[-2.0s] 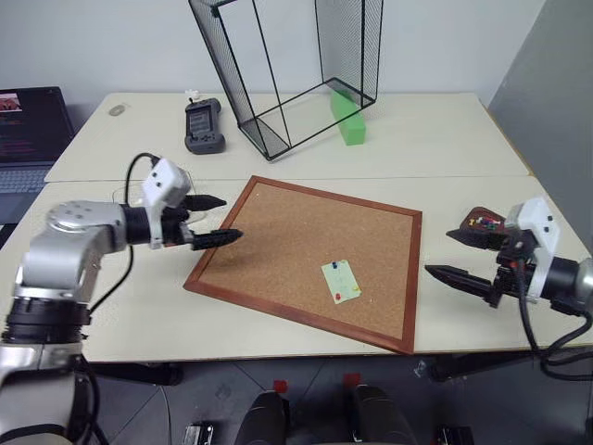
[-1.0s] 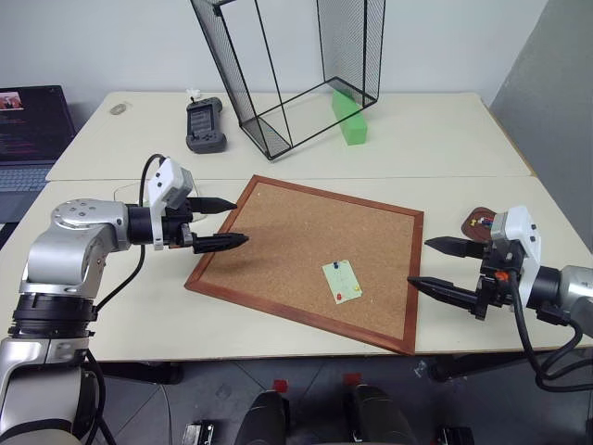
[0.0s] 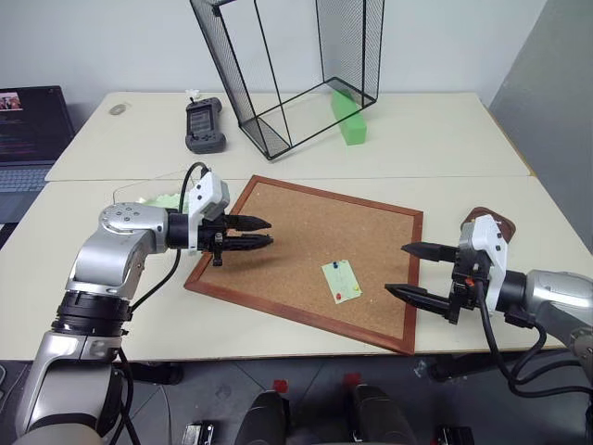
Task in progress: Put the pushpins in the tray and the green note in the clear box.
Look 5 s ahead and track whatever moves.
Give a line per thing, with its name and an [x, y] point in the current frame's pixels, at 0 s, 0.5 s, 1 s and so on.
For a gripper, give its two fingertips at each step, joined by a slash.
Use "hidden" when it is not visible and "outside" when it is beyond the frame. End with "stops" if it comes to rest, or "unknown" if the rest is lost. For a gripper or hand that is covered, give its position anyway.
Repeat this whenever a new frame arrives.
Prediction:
left gripper: [272, 225]/[274, 240] [271, 221]/[277, 252] [280, 224]/[285, 256] [300, 236]/[303, 253] [301, 245]/[302, 256] [302, 255]/[302, 258] stops
right gripper: [400, 248]/[385, 286] [394, 245]/[378, 285] [377, 245]/[362, 285] [351, 236]/[334, 273] [342, 241]/[327, 273] [333, 246]/[320, 273] [330, 249]/[323, 264] [328, 252]/[326, 256] [328, 252]/[328, 256] [410, 217]/[410, 221] [485, 222]/[485, 224]

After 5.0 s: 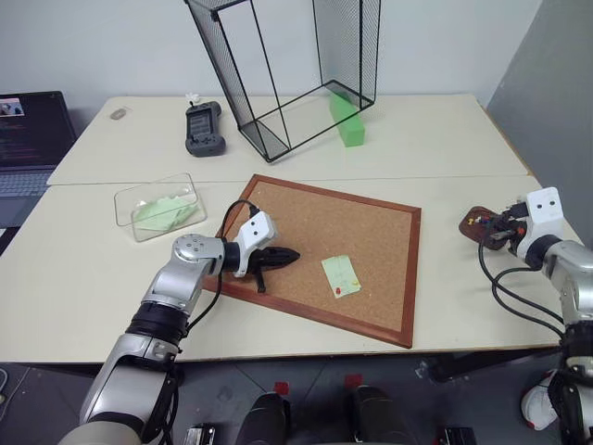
right gripper: [485, 222]/[485, 224] [481, 222]/[480, 225] [479, 219]/[475, 224] [476, 216]/[471, 222] [378, 265]/[374, 280] [349, 277]/[347, 293] [347, 275]/[343, 290] [346, 280]/[346, 283] [354, 262]/[354, 265] [412, 230]/[411, 233] [489, 224]/[489, 227]

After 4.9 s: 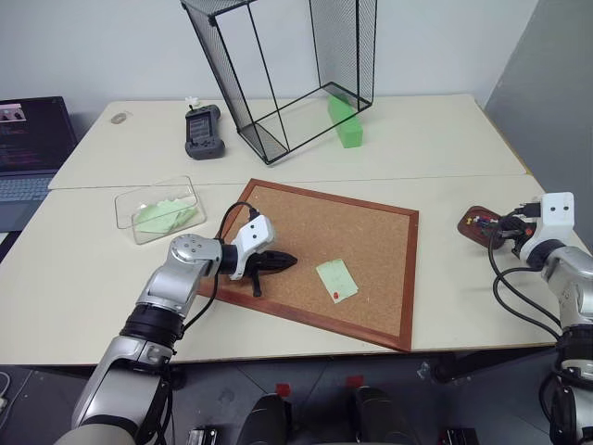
right gripper: [489, 224]/[489, 227] [489, 225]/[489, 228] [488, 225]/[488, 228] [482, 221]/[482, 224] [492, 218]/[486, 225] [504, 210]/[485, 226] [464, 213]/[445, 233] [392, 239]/[381, 261] [343, 275]/[338, 300] [329, 283]/[325, 308] [327, 293]/[326, 301]

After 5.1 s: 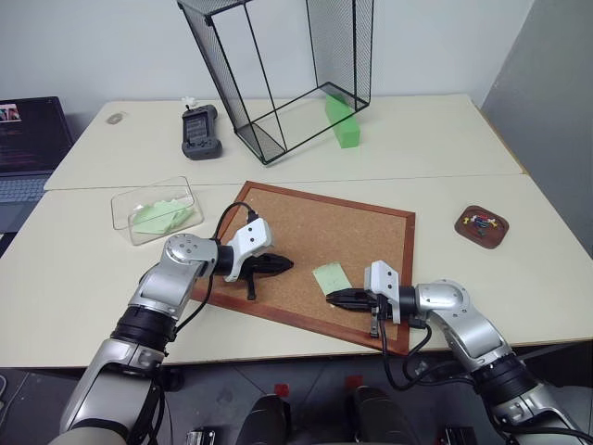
left gripper: [294, 262]/[294, 265] [294, 262]/[294, 266] [295, 262]/[295, 271] [296, 261]/[298, 272] [296, 262]/[297, 269] [295, 262]/[295, 266] [296, 263]/[296, 266] [299, 265]/[299, 268] [306, 260]/[307, 268] [313, 247]/[314, 271] [333, 251]/[333, 279]
right gripper: [326, 296]/[326, 299] [330, 285]/[330, 289] [336, 273]/[336, 276] [407, 225]/[407, 228] [440, 222]/[440, 226] [473, 219]/[472, 223] [465, 226]/[458, 239] [436, 239]/[422, 264] [408, 254]/[390, 292] [394, 261]/[377, 298] [391, 259]/[374, 298]

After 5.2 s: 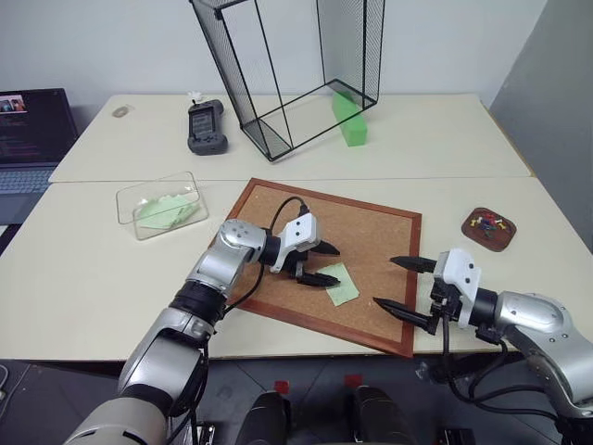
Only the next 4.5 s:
green paper note: [337, 284] [337, 284] [333, 278] [322, 264] [295, 244] [229, 221] [162, 198] [144, 195] [151, 202] [158, 208]
left gripper: [341, 253]/[340, 282] [345, 259]/[344, 283] [342, 257]/[341, 274] [330, 242]/[329, 251] [300, 223]/[300, 226] [223, 204]/[224, 207] [145, 186]/[147, 188] [117, 181]/[127, 182] [117, 181]/[141, 178] [116, 182]/[155, 174]
right gripper: [389, 259]/[372, 299] [390, 256]/[372, 298] [390, 253]/[372, 296] [389, 247]/[369, 290] [383, 239]/[363, 283] [361, 232]/[343, 278] [339, 225]/[324, 273] [333, 222]/[319, 271] [336, 221]/[321, 269] [339, 219]/[324, 266]

